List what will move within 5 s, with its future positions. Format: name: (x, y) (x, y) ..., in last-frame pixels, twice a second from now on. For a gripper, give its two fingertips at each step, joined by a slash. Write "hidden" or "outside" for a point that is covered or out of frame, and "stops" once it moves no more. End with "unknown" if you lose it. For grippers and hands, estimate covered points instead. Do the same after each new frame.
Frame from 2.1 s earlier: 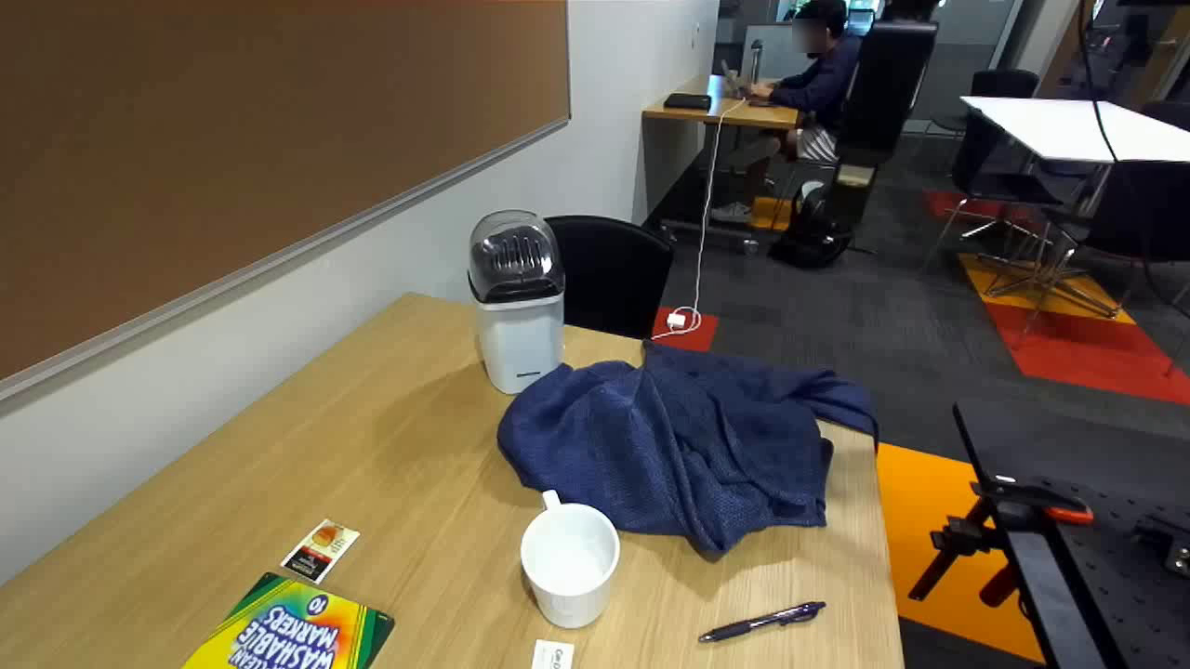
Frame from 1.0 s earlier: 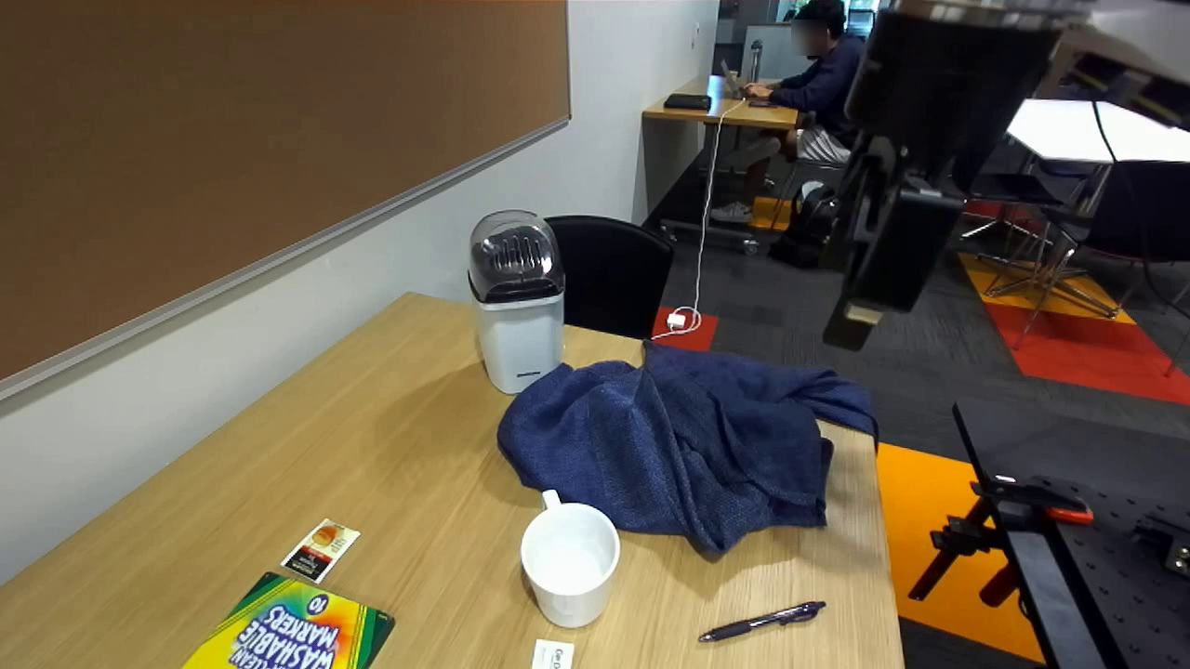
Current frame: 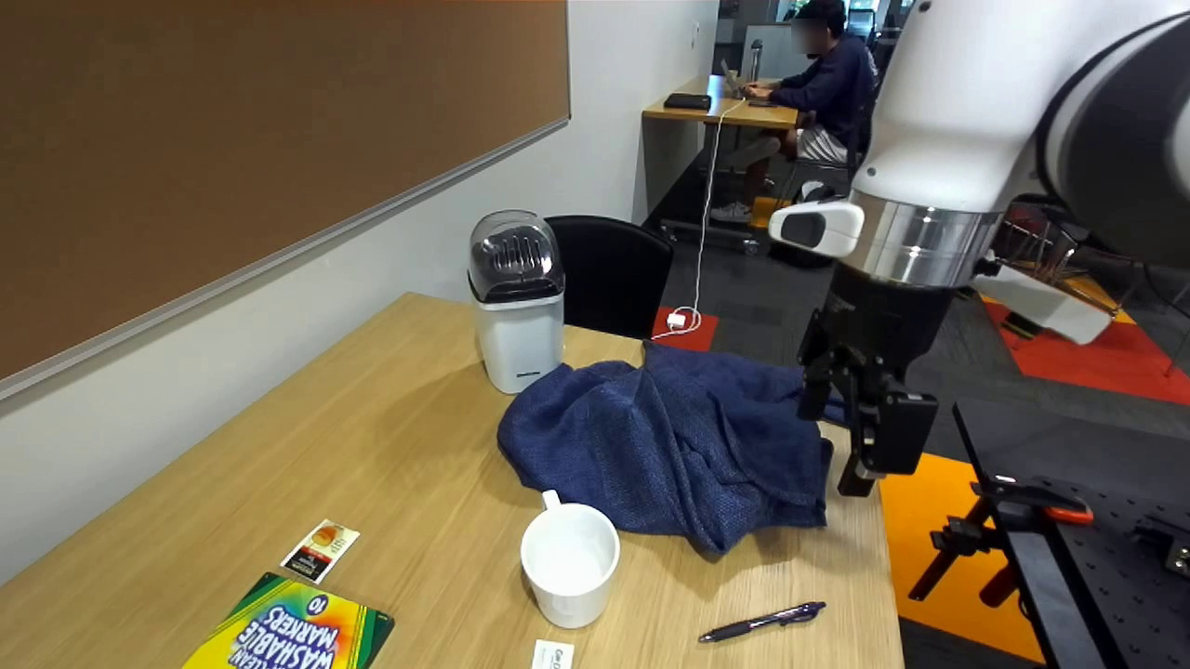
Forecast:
black pen: (762, 621) (762, 621) (762, 621) (762, 621) (762, 621) (762, 621) (762, 621) (762, 621) (760, 620) (748, 619) (728, 607)
gripper: (805, 418)/(847, 486) (784, 474)/(827, 545) (758, 493)/(804, 564) (755, 530)/(805, 609) (750, 529)/(801, 607) (723, 537)/(776, 615) (722, 563)/(774, 641) (722, 589)/(761, 651) (721, 611)/(733, 630) (721, 628)/(728, 639) (688, 613)/(694, 627)

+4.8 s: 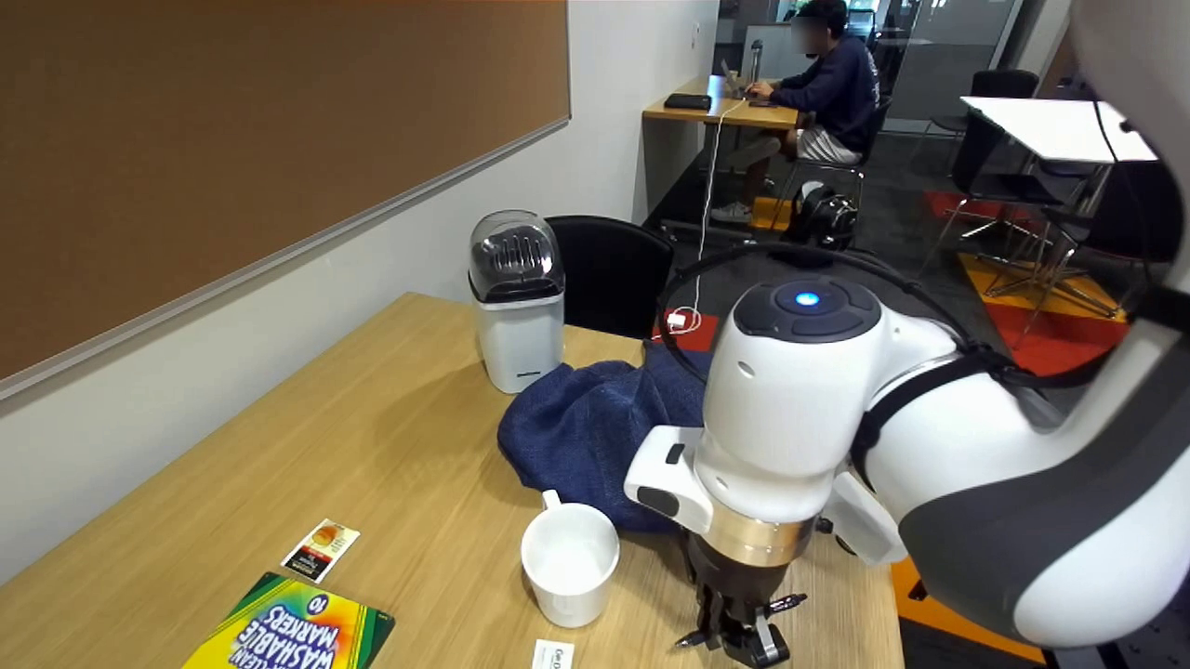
black pen: (740, 621) (709, 588) (692, 538) (676, 487) (660, 437) (625, 418) (590, 398) (558, 384) (527, 370) (524, 383) (521, 403)
gripper: (707, 624)/(714, 637) (668, 588)/(672, 602) (647, 523)/(651, 537) (620, 448)/(623, 460) (616, 434)/(618, 446) (583, 400)/(583, 413) (559, 391)/(557, 404) (523, 369)/(520, 382) (499, 352)/(493, 365) (506, 362)/(499, 374) (505, 379)/(497, 391)

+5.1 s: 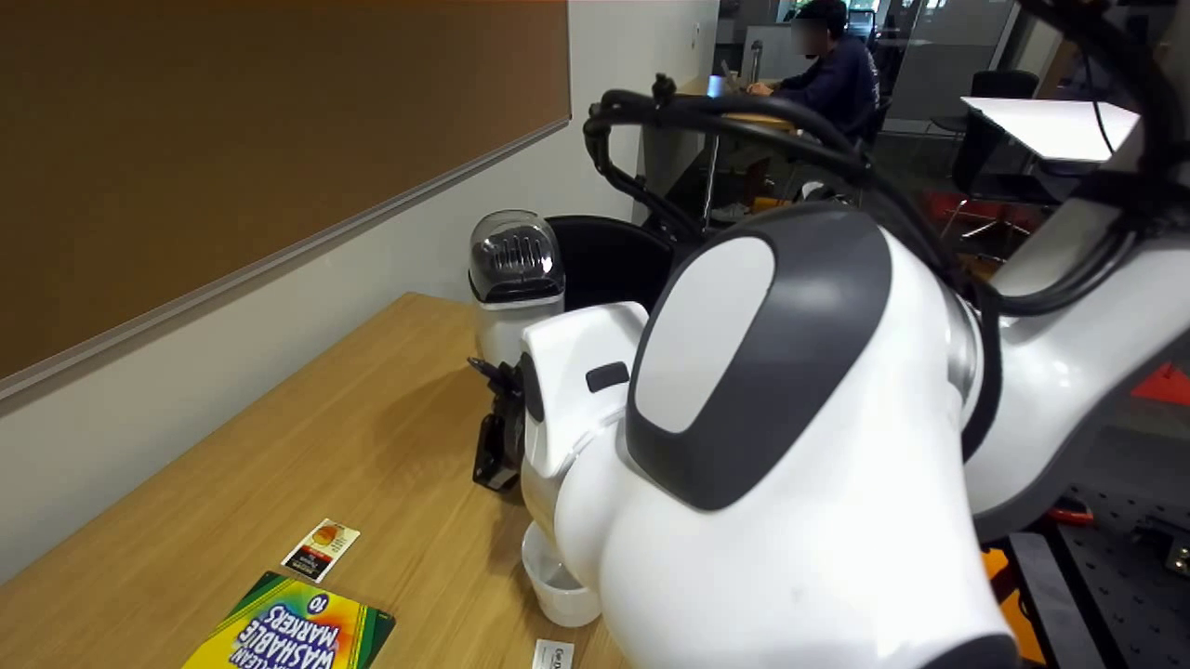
black pen: (521, 405) (519, 414) (517, 423) (516, 433) (528, 470) (542, 507) (543, 542) stops
gripper: (505, 379)/(497, 391) (483, 374)/(475, 386) (481, 383)/(471, 394) (495, 404)/(483, 414) (507, 438)/(496, 448) (523, 473)/(512, 483) (536, 491)/(504, 521) (554, 490)/(481, 558) (534, 480)/(451, 554) (534, 414)/(441, 487) (571, 331)/(474, 400)

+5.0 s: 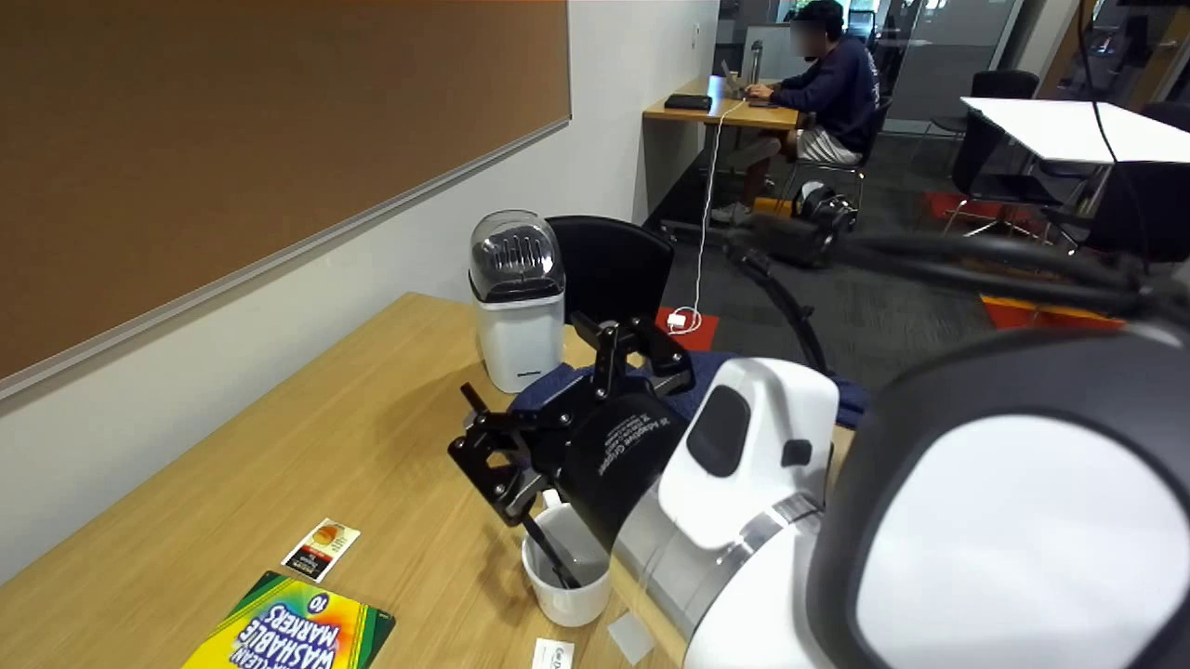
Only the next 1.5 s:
gripper: (571, 331)/(474, 400) (585, 310)/(504, 393) (594, 315)/(537, 410) (614, 337)/(579, 440)

